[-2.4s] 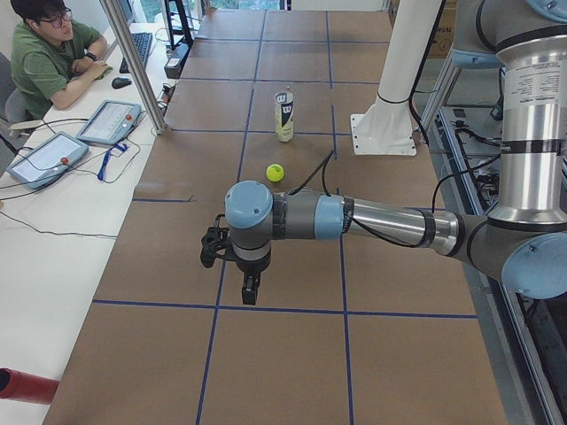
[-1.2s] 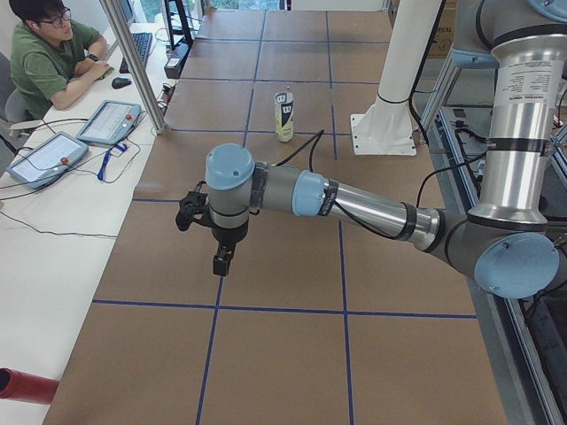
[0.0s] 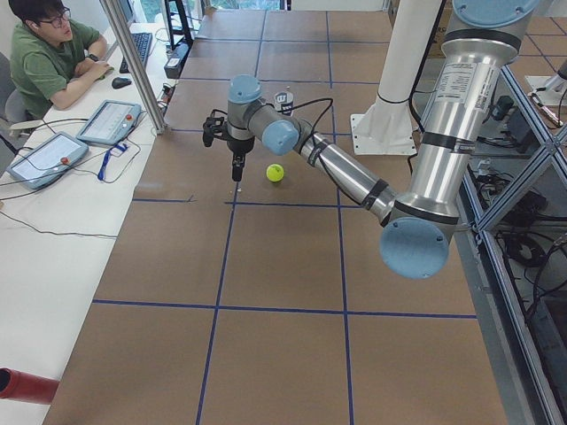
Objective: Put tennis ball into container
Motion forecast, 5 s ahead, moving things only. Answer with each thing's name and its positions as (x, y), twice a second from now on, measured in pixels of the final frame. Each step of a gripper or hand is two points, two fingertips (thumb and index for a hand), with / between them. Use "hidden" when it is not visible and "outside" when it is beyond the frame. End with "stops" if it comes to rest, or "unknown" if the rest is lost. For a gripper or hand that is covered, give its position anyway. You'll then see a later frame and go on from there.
yellow tennis ball: (275, 173) (275, 173) (275, 173) (275, 173) (275, 173) (274, 171) (273, 169) (273, 165) (270, 144) (272, 120) (277, 102)
black robot gripper: (237, 182)/(238, 175) (255, 174)/(256, 168) (268, 170)/(269, 165) (273, 174)/(272, 168) (277, 178)/(275, 171) (277, 178)/(275, 170) (276, 176)/(274, 168) (275, 173)/(274, 165) (273, 153)/(271, 144) (275, 129)/(272, 120) (281, 110)/(276, 102)

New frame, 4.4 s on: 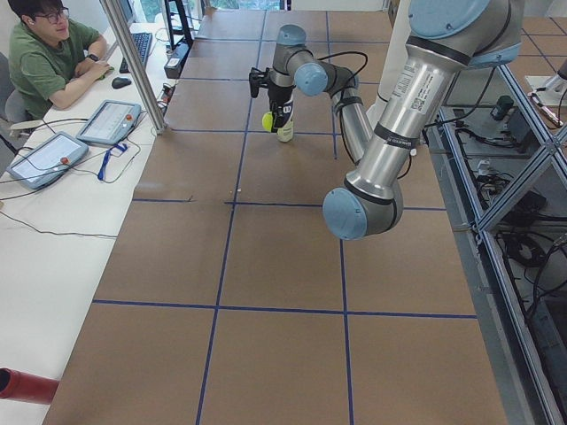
yellow tennis ball: (271, 122) (276, 104) (277, 89) (280, 88) (282, 87) (282, 92) (283, 97) stops
black robot gripper: (275, 132)/(272, 122) (280, 113)/(276, 104) (282, 97)/(277, 89) (285, 95)/(279, 88) (287, 94)/(281, 87) (289, 95)/(282, 87) (290, 97)/(283, 87) (280, 108)/(275, 98) (252, 149)/(255, 140) (241, 227)/(245, 217) (230, 303)/(235, 291)
hand on the left: (77, 63)/(74, 74) (77, 63)/(74, 74) (77, 63)/(74, 74) (77, 63)/(74, 74) (77, 62)/(75, 73) (84, 52)/(84, 63) (91, 42)/(94, 53) (89, 33)/(89, 41) (75, 29)/(68, 31) (83, 33)/(84, 38) (91, 37)/(99, 45)
hand on the right: (105, 63)/(112, 68) (105, 63)/(112, 68) (105, 63)/(112, 68) (105, 63)/(112, 68) (105, 63)/(113, 68) (105, 62)/(113, 68) (105, 62)/(113, 67) (101, 51)/(111, 60) (93, 28)/(105, 45) (94, 33)/(104, 46) (96, 38)/(103, 48)

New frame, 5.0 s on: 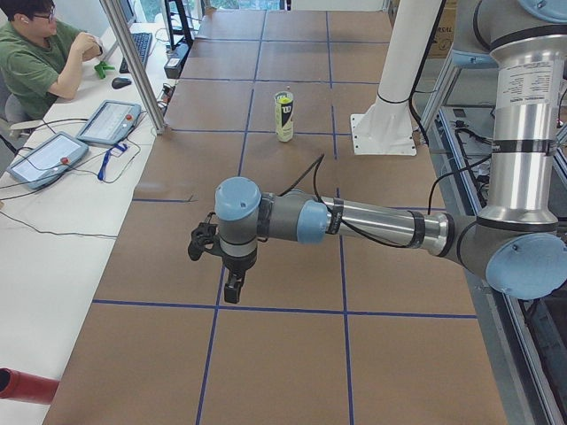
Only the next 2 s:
black robot gripper: (230, 303)/(235, 291) (239, 310)/(243, 298) (248, 317)/(250, 305) (256, 324)/(258, 311) (256, 323)/(258, 310)
hand on the left: (91, 37)/(99, 45) (94, 42)/(101, 49) (96, 46)/(103, 54) (99, 51)/(105, 58) (99, 51)/(106, 58)
hand on the right: (96, 38)/(103, 48) (97, 50)/(106, 57) (97, 62)/(109, 66) (98, 75)/(111, 76) (98, 75)/(112, 76)

